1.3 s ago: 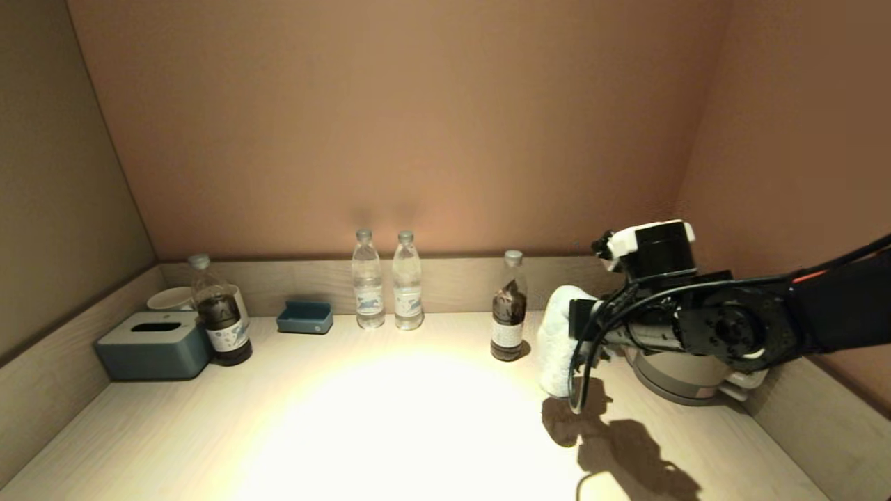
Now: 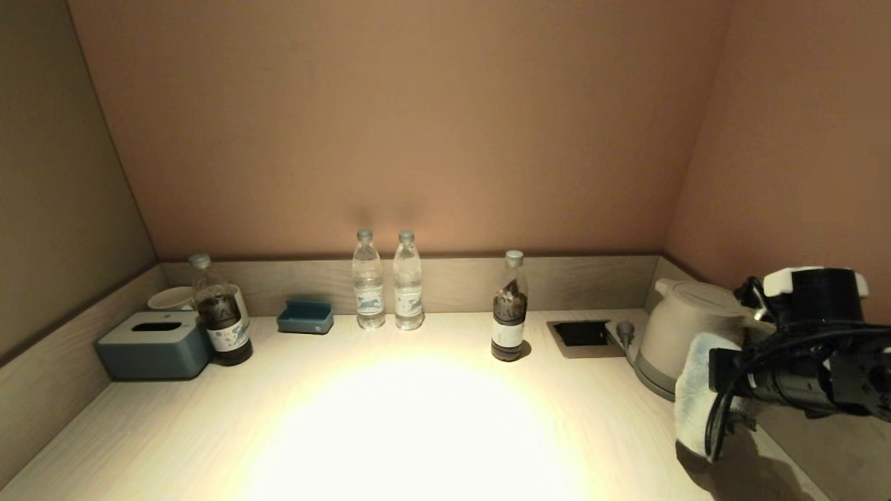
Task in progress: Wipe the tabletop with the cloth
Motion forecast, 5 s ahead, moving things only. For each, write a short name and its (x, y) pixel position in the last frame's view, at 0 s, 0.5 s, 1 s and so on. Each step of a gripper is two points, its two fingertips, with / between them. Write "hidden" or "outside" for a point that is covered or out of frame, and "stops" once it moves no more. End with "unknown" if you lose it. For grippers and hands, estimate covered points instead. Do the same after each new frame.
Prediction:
light blue cloth: (707, 394) (727, 425) (720, 444) (714, 449) stops
robot's right gripper: (720, 362)/(721, 362) (749, 397)/(751, 397) (721, 409)/(761, 414) (719, 387)/(791, 396) (737, 374)/(792, 374) (768, 366)/(768, 366) (861, 356)/(861, 356) outside stops

